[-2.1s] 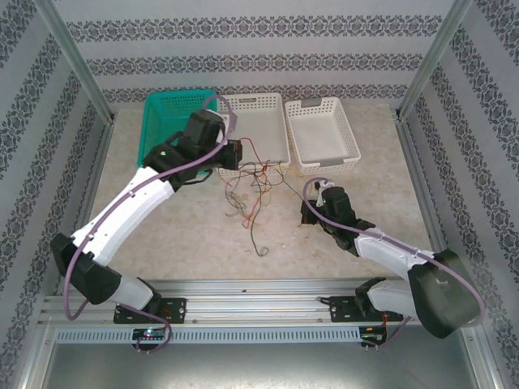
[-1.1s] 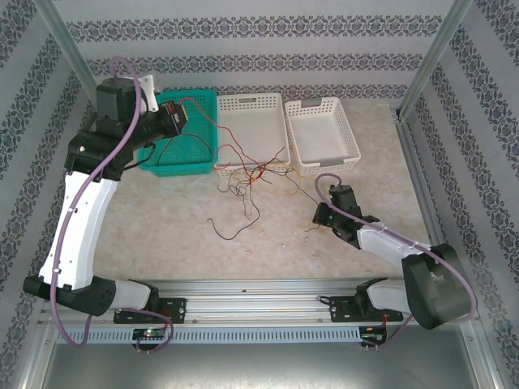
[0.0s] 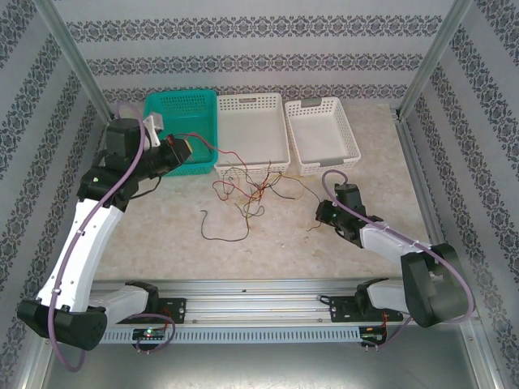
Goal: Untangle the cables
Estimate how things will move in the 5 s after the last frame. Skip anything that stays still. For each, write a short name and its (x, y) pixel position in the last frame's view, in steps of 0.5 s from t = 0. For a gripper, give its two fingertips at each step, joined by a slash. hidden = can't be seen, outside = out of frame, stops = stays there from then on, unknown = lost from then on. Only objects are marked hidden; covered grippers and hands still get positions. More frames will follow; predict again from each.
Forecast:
red cable: (229, 159) (246, 174) (259, 165) (257, 161) (254, 157) (244, 150) (204, 131) (171, 133) (185, 120) (187, 116) (180, 125)
red cable: (246, 186) (231, 199) (238, 196) (245, 191) (253, 187) (265, 184) (294, 188) (301, 194) (286, 189) (274, 187) (268, 190)
tangle of black and yellow cables: (256, 199) (244, 207) (251, 207) (259, 205) (267, 202) (278, 200) (299, 201) (308, 203) (298, 198) (290, 196) (285, 196)
robot's left gripper: (189, 147)/(189, 147) (227, 154)/(227, 154) (248, 147)/(248, 147) (254, 147)/(254, 147) (245, 151)/(245, 151) (206, 139)/(206, 139) (171, 135)/(171, 135) (133, 116)/(133, 116) (147, 104)/(147, 104) (143, 99)/(143, 99) (153, 118)/(153, 118)
robot's right gripper: (321, 209)/(322, 209) (293, 201)/(307, 202) (245, 230)/(258, 224) (238, 218)/(253, 217) (245, 204)/(249, 205) (259, 206)/(260, 206) (295, 203)/(296, 203) (304, 215)/(305, 216) (287, 209)/(288, 209) (283, 207)/(284, 207) (276, 210)/(277, 209)

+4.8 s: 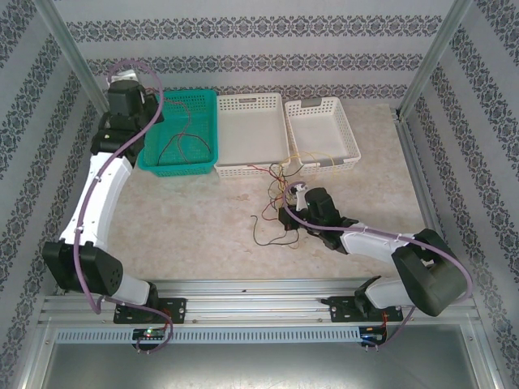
red cable: (178, 122) (183, 131) (176, 132) (169, 134) stops
red cable: (269, 190) (265, 190) (262, 191) (259, 193) (257, 195) (256, 196) (254, 197) stops
tangle of black and yellow cables: (286, 196) (282, 197) (279, 198) (276, 198) (274, 199) (272, 199) (270, 199) stops
robot's left gripper: (144, 101)/(144, 101) (160, 141)/(160, 141) (164, 156)/(165, 156) (158, 160)/(169, 156) (155, 157)/(173, 149) (158, 129)/(177, 118) (168, 136)/(183, 129) (176, 138)/(182, 136) (186, 138)/(186, 138) (179, 130)/(195, 125) (177, 132)/(194, 127)
robot's right gripper: (279, 211)/(279, 211) (275, 210)/(276, 210) (272, 212)/(273, 212) (270, 214)/(270, 214) (269, 214)/(270, 214) (267, 215)/(268, 215) (266, 216)/(267, 216) stops

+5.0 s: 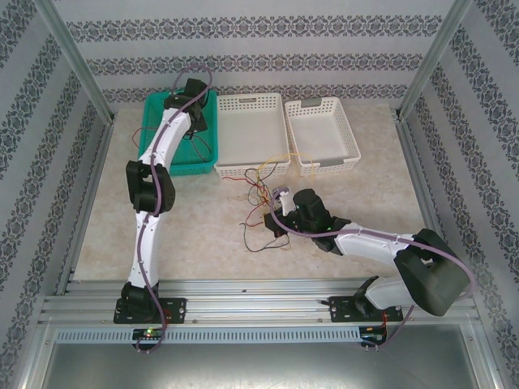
red cable: (171, 135) (171, 135) (171, 135) (171, 132) (178, 135) (187, 143) (183, 147) stops
robot's left gripper: (177, 132)/(194, 127) (180, 133)/(188, 131) (180, 135)/(188, 133) (184, 138)/(184, 137) (192, 138)/(193, 138) (201, 137)/(201, 137) (201, 151)/(201, 151) (188, 157)/(188, 157) (182, 158)/(186, 155) (177, 149)/(188, 141) (165, 143)/(188, 129)

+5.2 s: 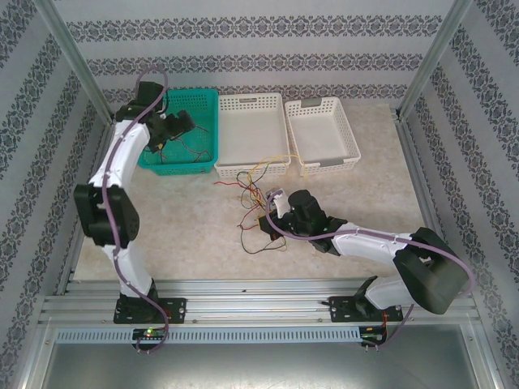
red cable: (245, 201) (247, 199) (249, 192) (250, 189) (248, 190) (249, 189) (254, 186) (263, 182) (263, 180) (264, 186) (257, 186)
tangle of black and yellow cables: (262, 202) (263, 201) (268, 196) (270, 195) (270, 198) (271, 196) (274, 193) (281, 188) (281, 187) (284, 195) (275, 201)
robot's left gripper: (164, 143)/(188, 128) (209, 174)/(229, 166) (235, 183)/(248, 182) (235, 183)/(248, 183) (243, 189)/(254, 188) (246, 191)/(254, 190) (249, 194)/(257, 194) (255, 199)/(261, 200) (259, 202)/(260, 202) (257, 201)/(257, 201) (250, 200)/(250, 200)
robot's right gripper: (258, 220)/(258, 219) (257, 218)/(257, 218) (254, 212)/(255, 212) (270, 196)/(271, 195) (254, 210)/(254, 210) (253, 209)/(253, 209) (261, 203)/(261, 203) (266, 195)/(266, 195) (266, 193)/(266, 193) (276, 200)/(276, 200) (281, 203)/(287, 205)

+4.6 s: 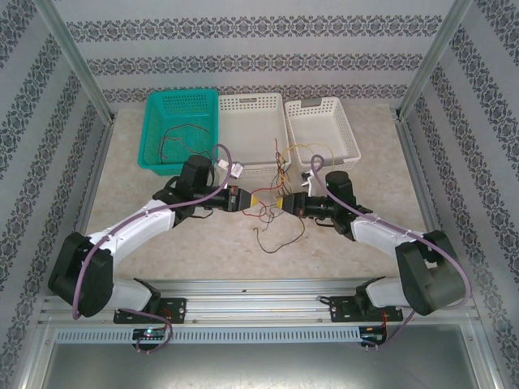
red cable: (264, 187) (255, 186) (257, 191) (259, 196) (259, 197) (262, 196) (257, 193) (244, 181) (226, 158) (201, 144) (185, 118)
tangle of black and yellow cables: (285, 197) (273, 202) (274, 205) (274, 216) (272, 218) (274, 216) (287, 215) (301, 217) stops
robot's left gripper: (256, 201)/(256, 201) (250, 199)/(250, 199) (255, 206)/(255, 206) (256, 209)/(257, 209) (256, 210)/(256, 210) (257, 211)/(257, 211) (253, 207)/(253, 207) (237, 194)/(237, 194) (219, 183)/(219, 183) (199, 174)/(199, 174) (184, 149)/(184, 149)
robot's right gripper: (277, 203)/(278, 204) (283, 201)/(289, 202) (272, 198)/(278, 199) (281, 187)/(291, 186) (278, 202)/(287, 200) (277, 203)/(280, 203) (306, 200)/(306, 200) (331, 207)/(331, 207) (321, 211)/(321, 211) stops

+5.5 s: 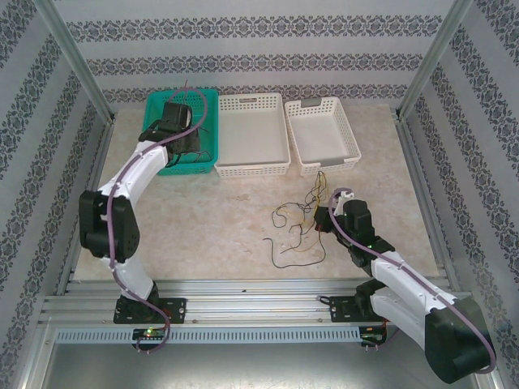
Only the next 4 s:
red cable: (187, 122) (195, 134) (196, 136) (197, 138) stops
tangle of black and yellow cables: (301, 222) (299, 222) (299, 222) (299, 222) (298, 222) (291, 223) (287, 224) stops
robot's left gripper: (188, 141)/(188, 141) (187, 150)/(187, 150) (177, 152)/(186, 151) (164, 140)/(185, 138) (163, 147)/(185, 141) (230, 192)/(249, 190) (276, 211)/(292, 213) (278, 225)/(292, 227) (283, 226)/(284, 227)
robot's right gripper: (316, 209)/(316, 209) (314, 210)/(314, 210) (312, 210)/(312, 210) (312, 211)/(312, 211) (311, 210)/(311, 210) (298, 206)/(298, 206) stops

